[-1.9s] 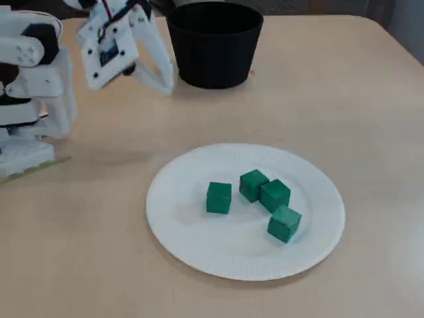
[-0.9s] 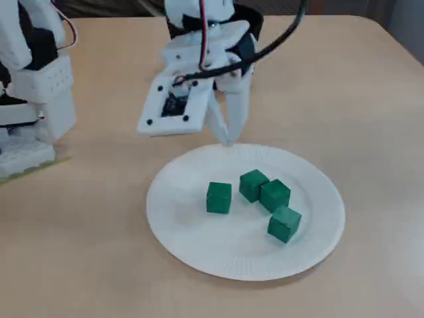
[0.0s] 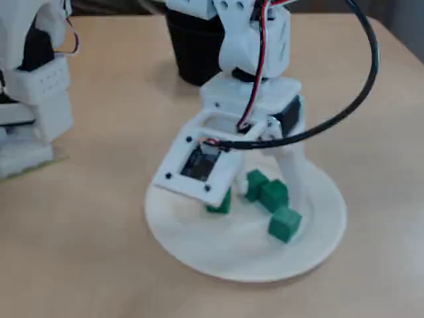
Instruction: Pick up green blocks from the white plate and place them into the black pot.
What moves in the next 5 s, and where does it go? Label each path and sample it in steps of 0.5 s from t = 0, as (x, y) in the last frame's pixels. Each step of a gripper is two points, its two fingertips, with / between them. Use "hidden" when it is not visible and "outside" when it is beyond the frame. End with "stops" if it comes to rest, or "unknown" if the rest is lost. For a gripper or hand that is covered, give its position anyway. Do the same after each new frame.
green block: (284, 224) (284, 224) (282, 222) (345, 98) hidden hidden hidden hidden hidden hidden hidden
gripper: (248, 196)/(295, 211) (271, 220)/(311, 233) (276, 225)/(292, 231) (338, 112)/(361, 107) outside (218, 13)/(226, 3) (215, 15)/outside (222, 78)/(222, 78) (201, 156)/(201, 156) (174, 176)/(211, 183) (192, 185)/(222, 190)

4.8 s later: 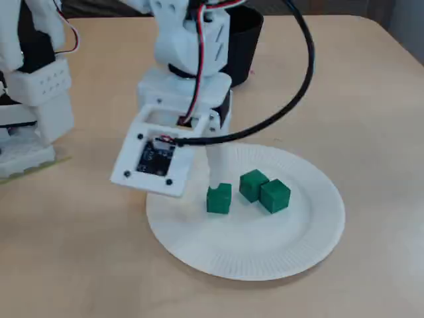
green block: (219, 197) (230, 196) (222, 191) (222, 191) (215, 192) (209, 192) (280, 1) hidden hidden hidden hidden
gripper: (178, 181)/(211, 188) (201, 195)/(233, 201) (200, 195)/(241, 203) (201, 182)/(238, 188) (201, 190)/(229, 196) (203, 196)/(218, 199) outside outside (215, 16)/outside (252, 33)/(252, 33) (224, 119)/(224, 119)

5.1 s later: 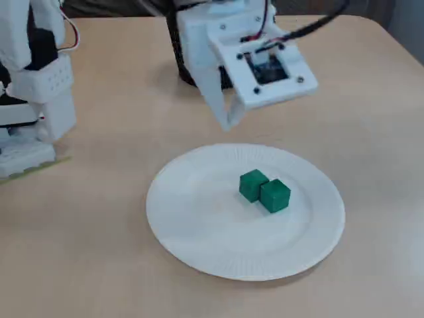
green block: (275, 195) (275, 195) (275, 195) (274, 196) (274, 194) (283, 178) hidden hidden hidden hidden hidden
gripper: (231, 128)/(231, 128) (240, 176)/(246, 176) (251, 182)/(298, 174) (244, 192)/(291, 184) (248, 206)/(271, 203) (289, 152)/(308, 148) outside (218, 8)/outside (213, 17)/outside (235, 63)/(235, 63) (233, 126)/(233, 126)

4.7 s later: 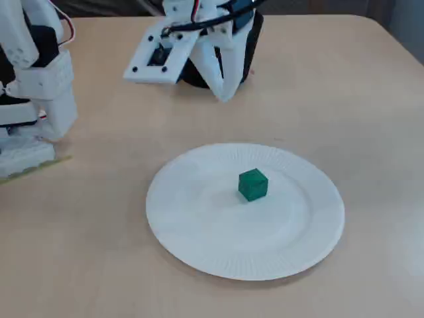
green block: (254, 185) (254, 185) (254, 185) (252, 184) (274, 153) (310, 108) hidden (232, 34) hidden hidden hidden
gripper: (230, 99)/(230, 99) (234, 137)/(234, 137) (218, 151)/(238, 173) (225, 172)/(252, 197) (246, 187)/(257, 195) outside outside outside outside (209, 15)/(209, 15) (188, 102)/(188, 102)

